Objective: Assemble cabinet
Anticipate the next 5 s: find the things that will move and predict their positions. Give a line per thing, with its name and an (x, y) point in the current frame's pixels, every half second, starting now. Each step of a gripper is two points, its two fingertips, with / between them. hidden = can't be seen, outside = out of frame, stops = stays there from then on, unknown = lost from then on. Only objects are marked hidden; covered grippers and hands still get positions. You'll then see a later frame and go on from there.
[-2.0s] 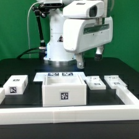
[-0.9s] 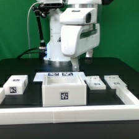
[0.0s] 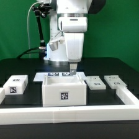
white cabinet body: (64, 90) (64, 90) (64, 90) (64, 90) (63, 90) (68, 90) (83, 94) (90, 94) (103, 96) (105, 97) (105, 97)
gripper: (72, 74)/(71, 68) (72, 74)/(71, 68) (70, 81)/(69, 73) (70, 83)/(69, 76) (68, 80)/(68, 80) (68, 80)/(68, 80) (87, 84)/(87, 84) (92, 85)/(92, 84) (107, 87)/(107, 86) (107, 88)/(106, 85) (109, 91)/(104, 83)

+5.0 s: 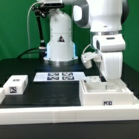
white cabinet door: (115, 82) (115, 82) (115, 82) (115, 82) (115, 82) (115, 82) (115, 82) (115, 82) (115, 82) (114, 77) (104, 70)
gripper: (109, 91)/(104, 83) (110, 89)/(104, 81) (117, 69)/(111, 64) (115, 71)/(111, 65) (122, 75)/(116, 69) (119, 77)/(114, 71) (119, 82)/(114, 74) (116, 81)/(114, 78) (115, 80)/(115, 79) (115, 76)/(115, 75) (102, 67)/(102, 66)

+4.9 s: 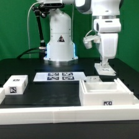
white cabinet door: (105, 69) (102, 71) (104, 72) (105, 73) (105, 74) (105, 75) (105, 75) (105, 77) (106, 79) (107, 81) (108, 83)
gripper: (106, 66)/(105, 65) (102, 67)/(102, 67) (104, 69)/(103, 68) (104, 70)/(104, 70) (105, 71)/(105, 71) (105, 71)/(104, 71) (104, 72)/(104, 71) (103, 73)/(103, 72) (103, 74)/(103, 73) (106, 77)/(105, 76) (106, 78)/(105, 77)

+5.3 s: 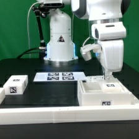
white cabinet door: (109, 84) (111, 87) (112, 88) stops
gripper: (108, 81)/(108, 80) (110, 84)/(109, 83) (110, 86)/(108, 83) (112, 89)/(106, 80) (112, 86)/(106, 78) (109, 72)/(103, 66) (109, 73)/(102, 67) (105, 72)/(99, 66) (103, 73)/(99, 67) (101, 76)/(97, 69) (98, 79)/(94, 72)

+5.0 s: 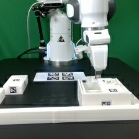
white cabinet door: (96, 83) (96, 83) (96, 83) (96, 83) (94, 78) (91, 72) (86, 73) (86, 75) (88, 77) (88, 77) (87, 78)
gripper: (98, 79)/(94, 72) (98, 82)/(95, 75) (97, 81)/(95, 78) (96, 80)/(96, 79) (95, 77)/(95, 76) (92, 68)/(92, 68) (86, 69)/(86, 69) (88, 71)/(88, 71) (89, 73)/(89, 72) (87, 73)/(87, 72) (86, 73)/(86, 72)

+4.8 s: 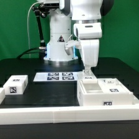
white cabinet door: (87, 77) (87, 80) (90, 83) (90, 85) (92, 88) (93, 89) stops
gripper: (87, 73)/(87, 72) (88, 76)/(87, 75) (90, 77)/(89, 77) (89, 78)/(89, 78) (92, 85)/(92, 84) (93, 86)/(91, 82) (95, 90)/(89, 79) (95, 84)/(90, 73) (92, 72)/(90, 64) (83, 71)/(100, 65) (83, 72)/(109, 67)

